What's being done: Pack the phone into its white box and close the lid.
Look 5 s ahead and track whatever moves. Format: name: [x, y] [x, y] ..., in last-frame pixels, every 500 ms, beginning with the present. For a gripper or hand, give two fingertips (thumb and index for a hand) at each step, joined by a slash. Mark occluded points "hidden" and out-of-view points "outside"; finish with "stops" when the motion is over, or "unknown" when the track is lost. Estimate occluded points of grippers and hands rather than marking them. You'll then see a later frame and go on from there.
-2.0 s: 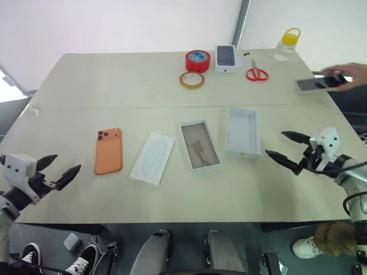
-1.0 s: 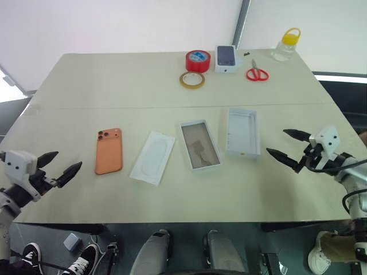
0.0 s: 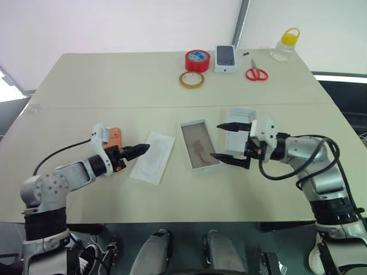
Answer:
white insert tray: [153, 158] [154, 158] [155, 158] [158, 156] [153, 145] [154, 133] [156, 120] [166, 133] [175, 143] stops
white box base: [201, 146] [201, 146] [201, 146] [201, 146] [201, 146] [190, 145] [177, 145] stops
left gripper: [146, 147]/[150, 145] [147, 155]/[152, 152] [148, 156]/[153, 153] [147, 155]/[149, 153] [142, 146]/[143, 144] [142, 134]/[144, 132] [144, 122]/[146, 120] [155, 133]/[157, 131] [163, 143]/[165, 140] [163, 143]/[170, 137] [133, 135]/[146, 139]
right gripper: [217, 127]/[210, 154] [216, 125]/[208, 152] [214, 123]/[206, 151] [210, 129]/[202, 156] [201, 158]/[201, 180] [186, 164]/[186, 173] [169, 165]/[167, 169] [193, 151]/[190, 162] [213, 140]/[208, 156] [205, 136]/[200, 152] [176, 136]/[176, 138]

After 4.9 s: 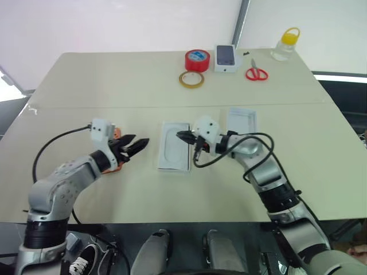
orange phone: [108, 151] [108, 151] [108, 151] [107, 151] [105, 151] [107, 151] [109, 151] [117, 148] [118, 144] [116, 144] [118, 141]
left gripper: [136, 135]/[149, 139] [119, 135]/[134, 142] [117, 137]/[131, 142] [114, 138]/[129, 142] [106, 142]/[119, 142] [104, 146]/[114, 144] [102, 151]/[108, 146] [114, 150]/[120, 146] [118, 149]/[122, 146] [118, 149]/[120, 147] [120, 146]/[122, 143]
right gripper: [177, 133]/[176, 135] [175, 147]/[174, 148] [172, 148]/[171, 150] [169, 149]/[169, 151] [163, 142]/[163, 143] [144, 145]/[144, 147] [125, 149]/[125, 151] [127, 149]/[127, 151] [127, 149]/[127, 152] [126, 145]/[126, 150] [149, 154]/[149, 167]
human hand: [349, 250]/[351, 255] [349, 249]/[351, 254] [348, 248]/[351, 254] [346, 248]/[350, 254] [346, 246]/[350, 253] [346, 246]/[350, 253] [346, 246]/[350, 253] [346, 246]/[350, 253] [345, 245]/[348, 252] [342, 246]/[346, 252] [341, 246]/[346, 252]

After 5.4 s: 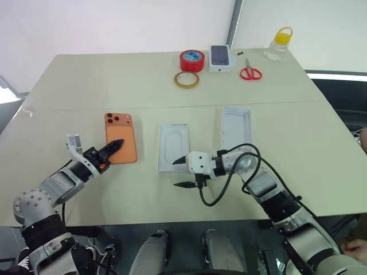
orange phone: [120, 138] [125, 136] [131, 133] [144, 135] [156, 139] [162, 144] [165, 148] [167, 148] [167, 149] [169, 150] [177, 150]
left gripper: [122, 142]/[124, 140] [126, 140]/[128, 137] [132, 138]/[134, 135] [145, 140]/[147, 137] [157, 144]/[159, 141] [162, 149]/[165, 146] [163, 150]/[168, 146] [165, 149]/[172, 145] [160, 149]/[166, 145] [143, 150]/[146, 149] [153, 149]/[154, 150]
right gripper: [172, 164]/[173, 184] [170, 166]/[170, 180] [168, 171]/[167, 177] [169, 166]/[168, 181] [188, 143]/[184, 162] [201, 127]/[194, 144] [199, 127]/[192, 144] [196, 127]/[190, 144] [194, 128]/[188, 145] [190, 135]/[188, 142] [193, 142]/[192, 143]
human hand: [342, 246]/[346, 252] [342, 246]/[345, 252] [342, 246]/[345, 253] [342, 246]/[345, 253] [348, 244]/[352, 251] [351, 242]/[355, 249] [349, 241]/[353, 248] [348, 242]/[353, 249] [348, 242]/[352, 249] [352, 245]/[356, 251] [356, 249]/[360, 254]

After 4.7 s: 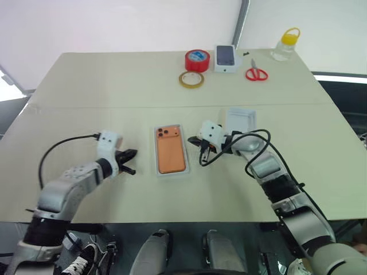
orange phone: [170, 150] [181, 150] [211, 147] [217, 149] [221, 151] stops
white insert tray: [171, 150] [181, 150] [211, 147] [217, 149] [222, 151] stops
white box base: [171, 151] [181, 151] [211, 148] [217, 150] [222, 152] stops
white box lid: [241, 132] [247, 133] [259, 133] [259, 132] [257, 131] stops
left gripper: [136, 151]/[138, 151] [164, 147]/[166, 148] [194, 142]/[196, 143] [195, 142]/[196, 143] [191, 141]/[193, 142] [176, 133]/[182, 139] [147, 127]/[162, 145] [151, 129]/[164, 151] [156, 132]/[170, 153] [161, 134]/[177, 155] [163, 136]/[180, 155]
right gripper: [188, 139]/[188, 140] [196, 144]/[196, 146] [227, 143]/[227, 145] [233, 142]/[232, 144] [236, 139]/[235, 141] [242, 129]/[236, 137] [254, 128]/[241, 134] [257, 129]/[244, 143] [256, 130]/[242, 145] [255, 131]/[241, 146] [252, 134]/[242, 143]
human hand: [354, 247]/[358, 253] [358, 250]/[361, 255] outside outside outside outside outside outside outside [342, 242]/[344, 247] [342, 243]/[345, 249]

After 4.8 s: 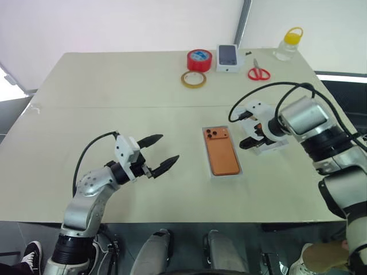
white box lid: [259, 129] [259, 128] [254, 125] [220, 106] [193, 117] [192, 138] [199, 145] [212, 147] [218, 149] [221, 150] [225, 150]
left gripper: [163, 135]/[179, 155] [164, 136]/[181, 156] [164, 135]/[181, 155] [158, 121]/[175, 140] [156, 118]/[171, 134] [176, 140]/[182, 146] [192, 146]/[194, 148] [206, 144]/[208, 146] [197, 149]/[199, 150] [196, 149]/[197, 150] [204, 147]/[205, 148]
right gripper: [254, 132]/[240, 146] [248, 136]/[244, 139] [240, 129]/[239, 131] [211, 123]/[209, 123] [191, 137]/[188, 135] [191, 150]/[189, 149] [203, 149]/[200, 148] [230, 135]/[228, 135] [237, 134]/[236, 135] [235, 137]/[234, 139] [239, 136]/[237, 138]
human hand: [342, 243]/[345, 249] outside outside outside [347, 247]/[351, 254] outside outside outside outside outside outside

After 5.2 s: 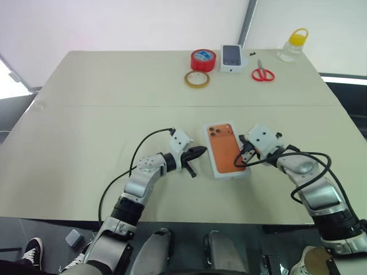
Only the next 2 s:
left gripper: [205, 147]/[207, 148] [204, 149]/[206, 150] [206, 123]/[208, 124] [202, 135]/[206, 140] [193, 133]/[205, 145]
right gripper: [240, 136]/[239, 137] [240, 142]/[239, 143] [235, 125]/[233, 126] [232, 142]/[227, 150] [228, 145]/[218, 162]

